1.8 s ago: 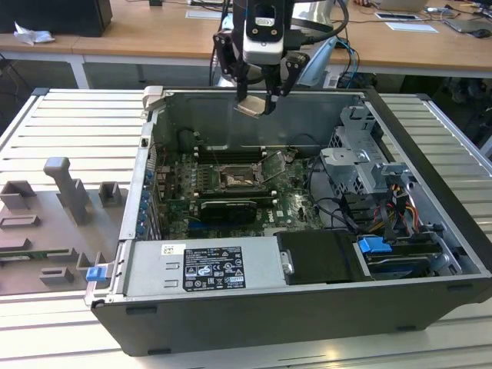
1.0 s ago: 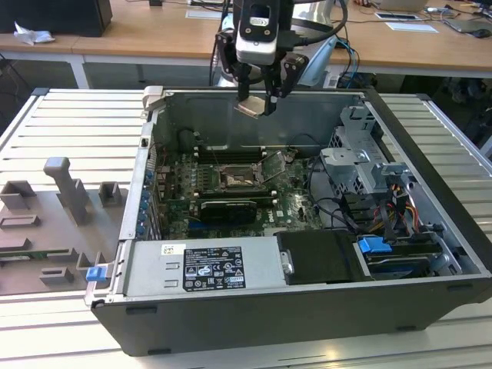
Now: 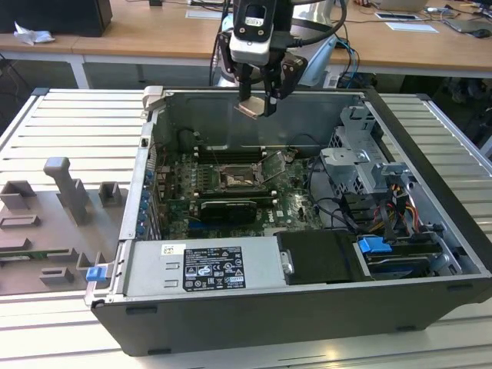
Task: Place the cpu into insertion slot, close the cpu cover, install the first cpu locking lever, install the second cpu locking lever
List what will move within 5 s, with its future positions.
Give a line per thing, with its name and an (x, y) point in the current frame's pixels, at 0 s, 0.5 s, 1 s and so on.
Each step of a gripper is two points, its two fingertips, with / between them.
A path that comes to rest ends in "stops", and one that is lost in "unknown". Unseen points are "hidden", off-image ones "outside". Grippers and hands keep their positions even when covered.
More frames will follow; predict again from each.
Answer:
silver CPU chip: (252, 108) (252, 108) (253, 108) (253, 108) (253, 109) (253, 111) (254, 113) (254, 116) stops
gripper: (268, 116)/(246, 104) (268, 117)/(247, 104) (267, 117)/(248, 104) (267, 118)/(249, 104) (267, 118)/(249, 105) (267, 121)/(249, 107) (267, 124)/(249, 110) (266, 126)/(250, 112) (266, 128)/(251, 113) stops

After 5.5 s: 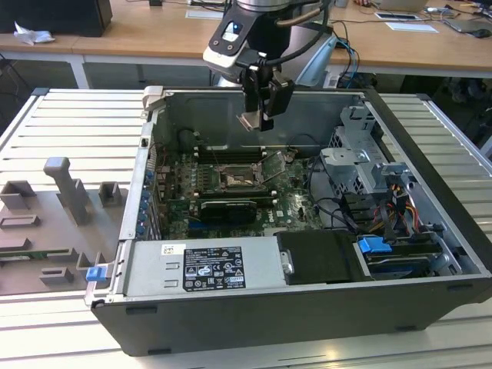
silver CPU chip: (254, 121) (253, 125) (253, 126) (253, 128) (253, 131) (252, 136) (252, 139) (252, 143) (252, 145) (252, 148) (251, 149)
gripper: (265, 132)/(253, 116) (264, 135)/(253, 119) (263, 137)/(254, 121) (262, 139)/(255, 123) (262, 143)/(254, 126) (261, 148)/(254, 131) (260, 152)/(254, 135) (259, 156)/(255, 139) (259, 158)/(255, 141) stops

